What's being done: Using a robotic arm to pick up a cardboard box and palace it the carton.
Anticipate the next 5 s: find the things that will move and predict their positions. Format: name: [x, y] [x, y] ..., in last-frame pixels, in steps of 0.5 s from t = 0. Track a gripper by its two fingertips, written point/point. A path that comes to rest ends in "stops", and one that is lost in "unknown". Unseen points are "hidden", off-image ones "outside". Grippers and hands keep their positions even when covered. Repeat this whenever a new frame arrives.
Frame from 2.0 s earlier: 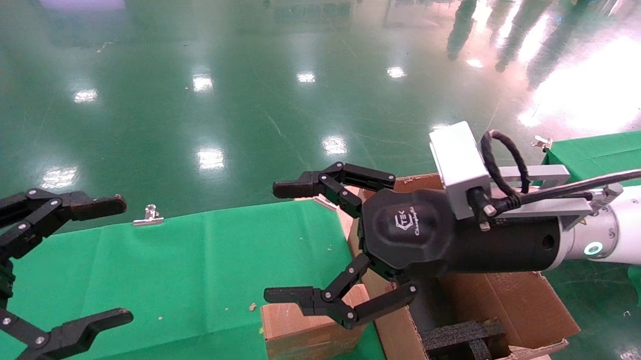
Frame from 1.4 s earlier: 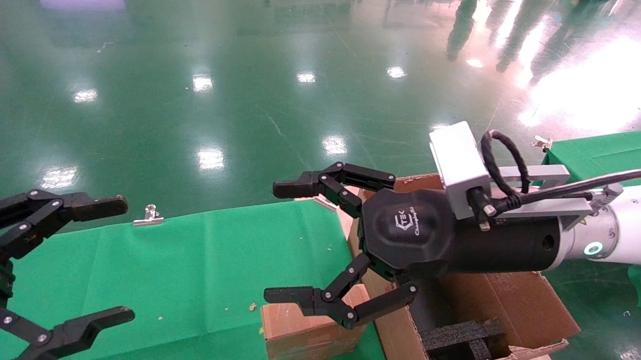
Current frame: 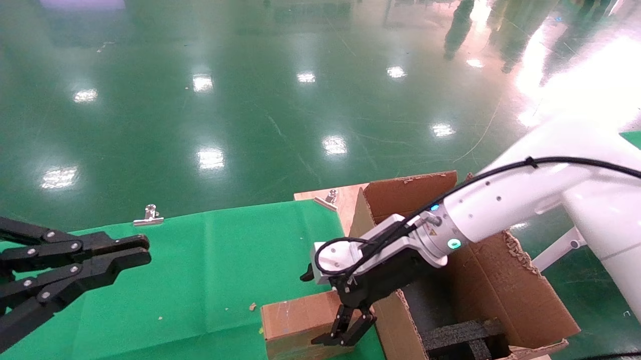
small cardboard box: [316, 326] [316, 326] [316, 326] [315, 326] [314, 313] [309, 254] [355, 196] [411, 195] [449, 210] [484, 230] [502, 258]
robot's left gripper: [70, 280]/[70, 266] [71, 275]/[70, 270] [70, 281]/[69, 265] [65, 301]/[63, 249] [49, 327]/[48, 234] [41, 338]/[41, 229] stops
robot's right gripper: [316, 336]/[306, 286] [328, 339]/[312, 292] [329, 340]/[313, 294] [324, 336]/[312, 299] [317, 325]/[310, 306] [318, 257]/[313, 244] [352, 196]/[348, 182] [453, 193]/[450, 181] [500, 220]/[498, 208] [498, 223]/[498, 213] [502, 239]/[507, 233]

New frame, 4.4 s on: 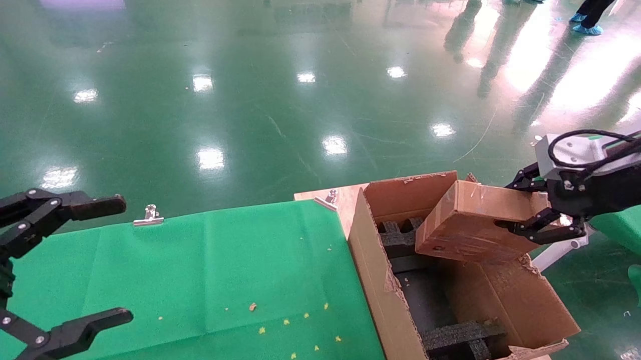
small cardboard box: [479, 223] [504, 260] [497, 251] [491, 243] [493, 239] [490, 251] [487, 268] [483, 271] [482, 270] [482, 270] [479, 279]
robot's right gripper: [499, 222]/[498, 211] [501, 238]/[505, 230] [500, 235]/[507, 231] [497, 223]/[506, 220] [495, 223]/[504, 221] [491, 236]/[500, 235] [488, 254]/[497, 253] [480, 266]/[487, 264] [479, 257]/[485, 256] [478, 261]/[483, 260] [477, 274]/[482, 273]

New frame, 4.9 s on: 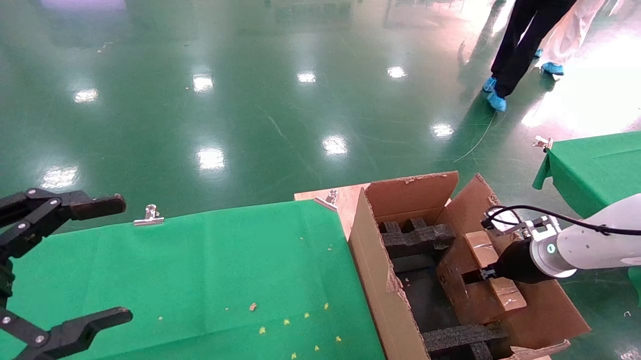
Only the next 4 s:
small cardboard box: [480, 278] [477, 283] [476, 284] [474, 286] [466, 289] [457, 292] stops
robot's right gripper: [477, 272]/[482, 271] [475, 282]/[480, 281] [475, 285]/[480, 284] [472, 282]/[483, 279] [466, 260]/[489, 253] [447, 189]/[478, 180] [418, 155]/[451, 145] [399, 164]/[430, 151] [349, 193]/[374, 170]

